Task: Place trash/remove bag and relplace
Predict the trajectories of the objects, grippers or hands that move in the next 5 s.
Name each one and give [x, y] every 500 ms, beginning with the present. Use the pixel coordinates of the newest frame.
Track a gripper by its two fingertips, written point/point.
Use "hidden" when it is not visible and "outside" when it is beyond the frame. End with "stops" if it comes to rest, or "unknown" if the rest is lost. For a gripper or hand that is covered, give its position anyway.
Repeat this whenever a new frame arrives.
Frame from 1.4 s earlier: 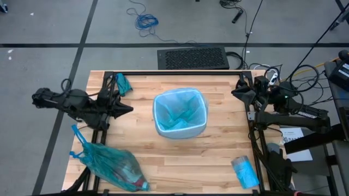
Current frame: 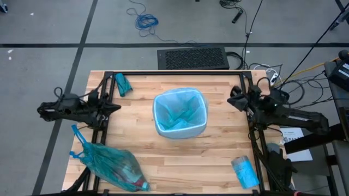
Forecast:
robot's left gripper: [123, 108]/[123, 108] [126, 113]/[126, 113] [131, 119]/[131, 119] [136, 123]/[136, 123] stops
robot's right gripper: [226, 99]/[226, 99] [227, 104]/[227, 104] [222, 106]/[222, 106] [218, 109]/[218, 109] [217, 110]/[217, 110] [223, 111]/[223, 111] [225, 111]/[225, 111] [223, 112]/[223, 112] stops

